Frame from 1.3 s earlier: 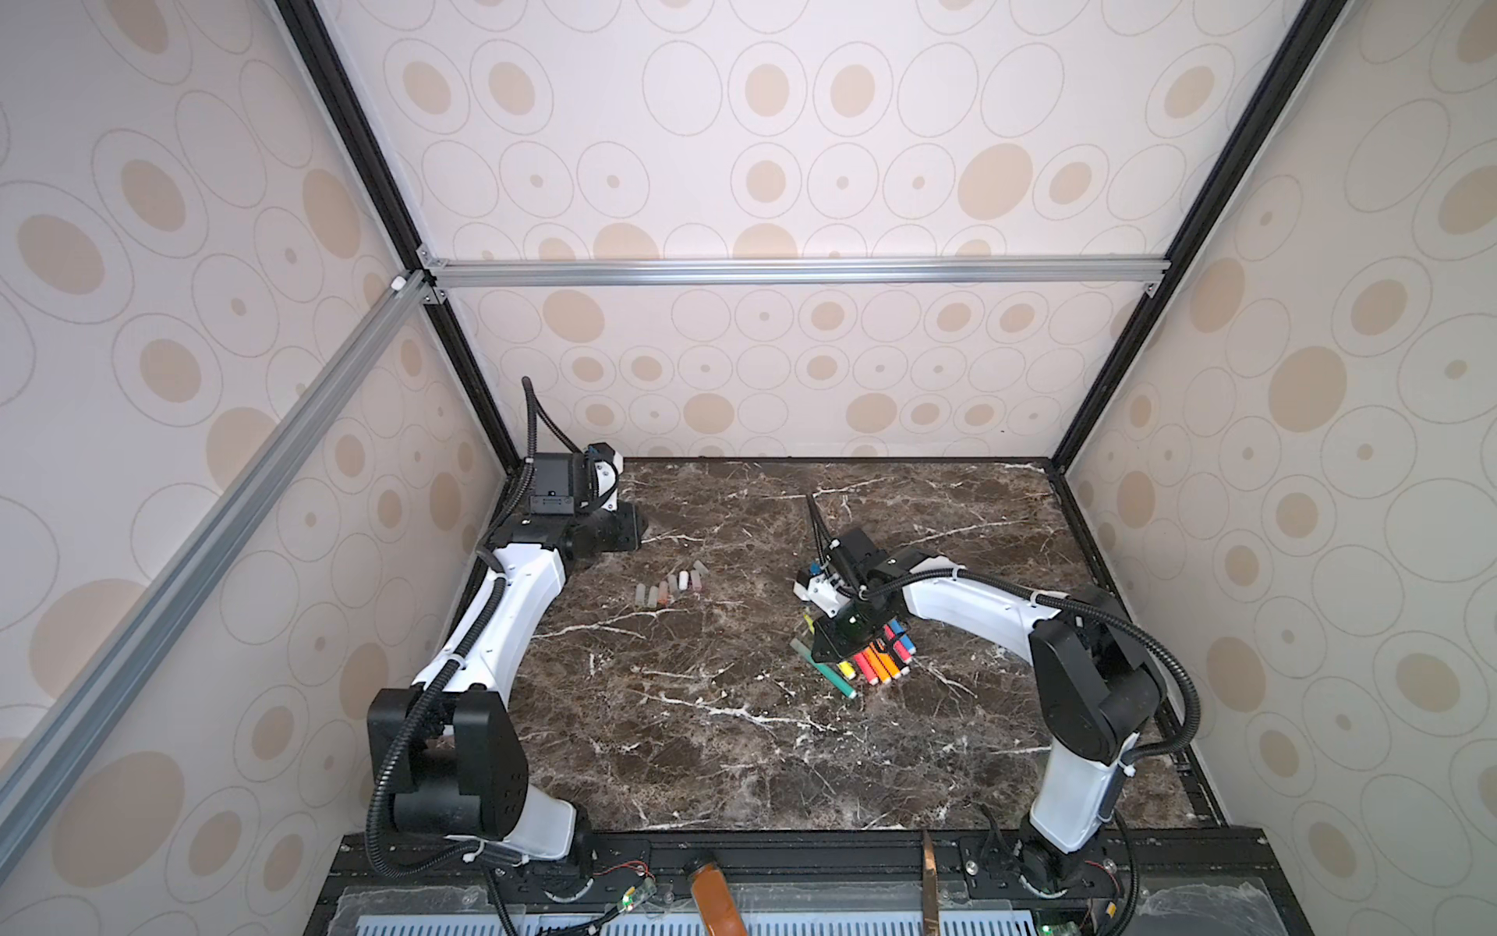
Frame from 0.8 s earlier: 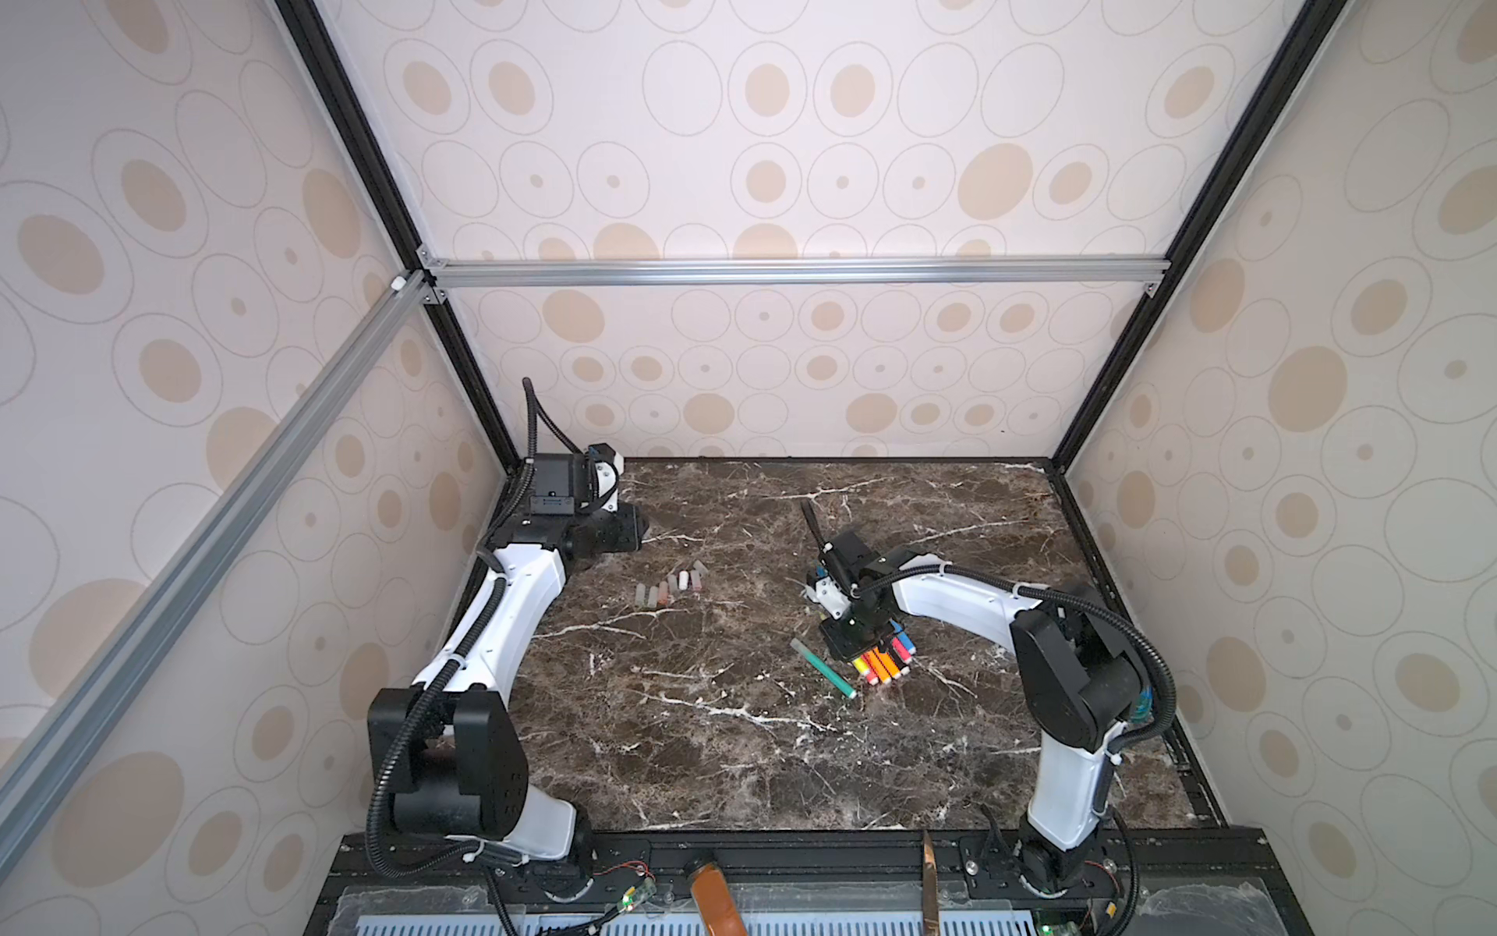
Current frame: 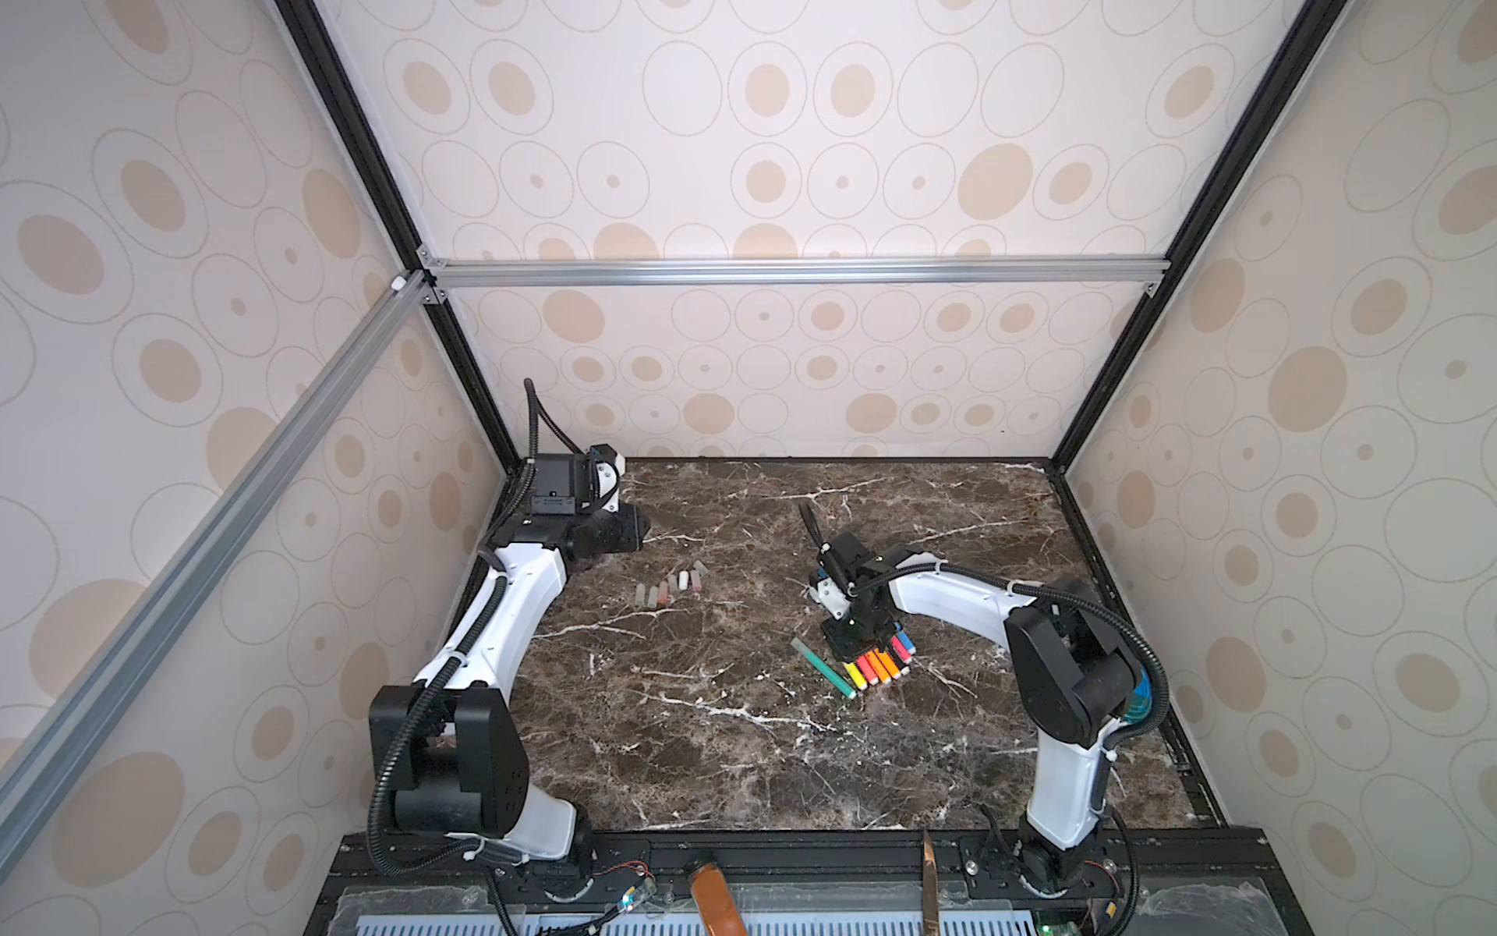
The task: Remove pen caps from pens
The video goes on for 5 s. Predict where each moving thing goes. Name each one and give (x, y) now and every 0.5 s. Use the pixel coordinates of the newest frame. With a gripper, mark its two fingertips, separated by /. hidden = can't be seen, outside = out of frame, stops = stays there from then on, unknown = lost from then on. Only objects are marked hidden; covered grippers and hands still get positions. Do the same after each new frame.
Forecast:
green pen: (828, 672) (828, 672) (828, 672) (821, 676) (800, 651) (787, 632) (784, 624) (784, 620) (787, 619) (795, 620) (812, 681)
translucent pen cap: (800, 648) (800, 648) (800, 648) hidden (772, 615) (764, 596) (763, 591) (763, 587) (768, 584) (768, 566) (709, 489)
robot's left gripper: (632, 524)/(646, 523) (637, 527)/(651, 526) (633, 547)/(679, 539) (645, 558)/(681, 551) (712, 598)/(734, 596) (748, 595)/(765, 592) (768, 586)/(773, 585) (772, 580)/(776, 579) (774, 577)/(778, 576) (780, 571)/(784, 570) (707, 484)/(713, 482)
robot's right gripper: (834, 653)/(847, 646) (813, 655)/(830, 643) (808, 674)/(823, 661) (813, 674)/(818, 670) (790, 644)/(794, 640) (777, 627)/(782, 623) (771, 618)/(776, 614) (765, 615)/(773, 609) (772, 616)/(777, 612) (783, 613)/(788, 610) (798, 675)/(803, 672)

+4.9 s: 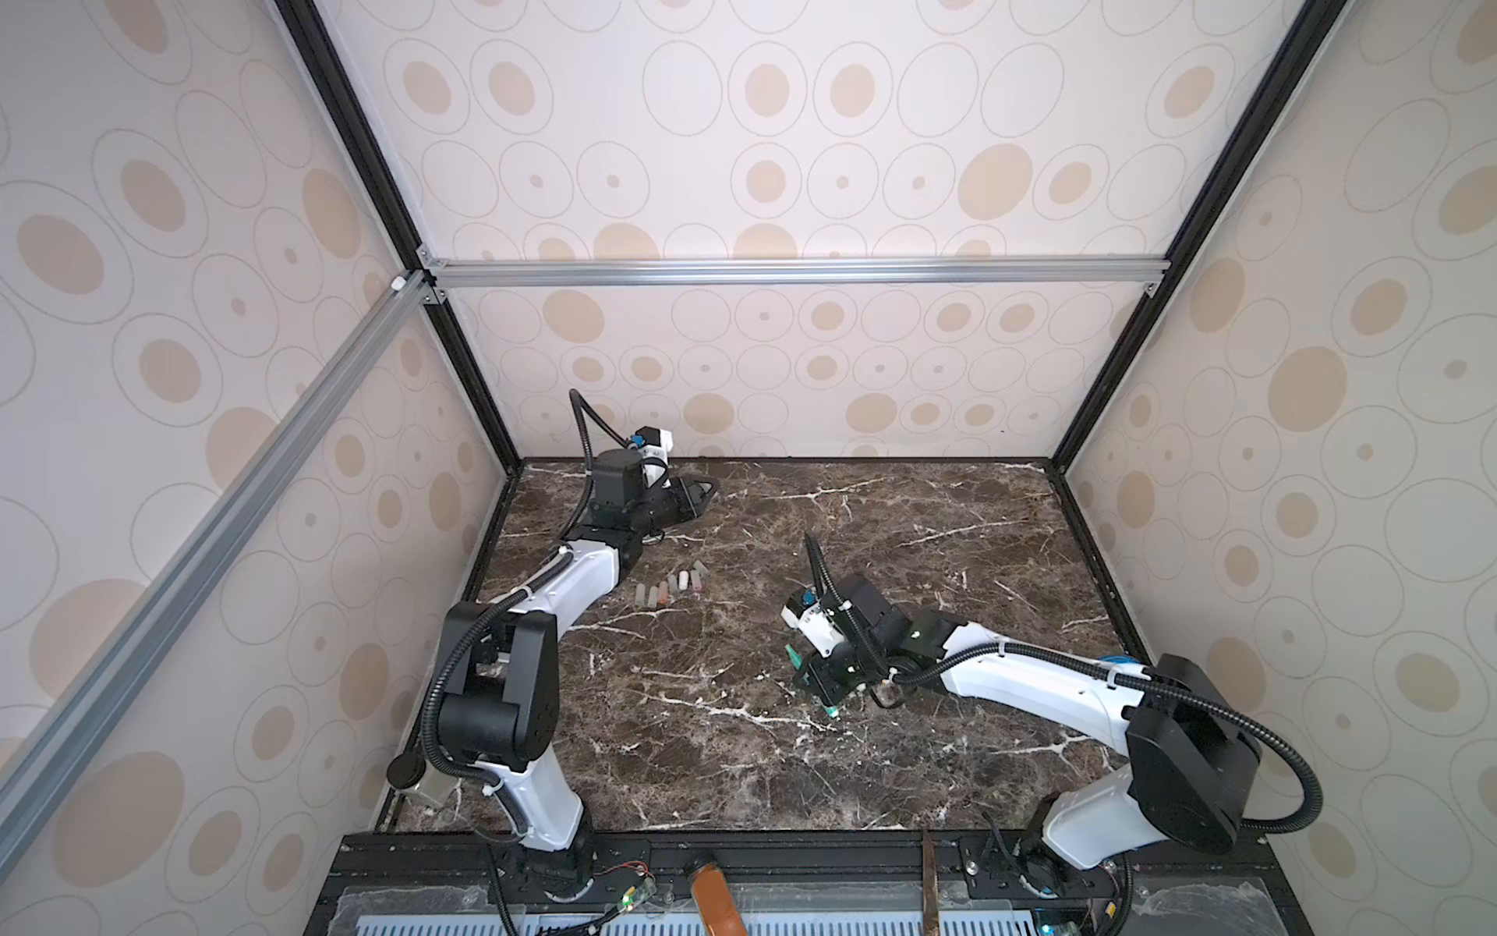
translucent pen cap: (709, 489) hidden hidden hidden (629, 606) stops
robot's left gripper: (709, 484)/(715, 482) (628, 516)/(636, 515) (613, 576)/(621, 576) (620, 599)/(628, 599) (626, 606)/(634, 605) (620, 606)/(635, 606) (577, 531)/(638, 531) (543, 646)/(605, 631) (535, 616)/(599, 605) (556, 596)/(618, 591) (568, 580)/(628, 579)
robot's right gripper: (795, 678)/(800, 674) (801, 654)/(806, 651) (815, 664)/(820, 661) (815, 664)/(830, 655) (818, 633)/(834, 624) (820, 633)/(837, 624) (817, 610)/(870, 584) (955, 607)/(1021, 600) (957, 609)/(1017, 609) (962, 580)/(1022, 584) (965, 582)/(1025, 587)

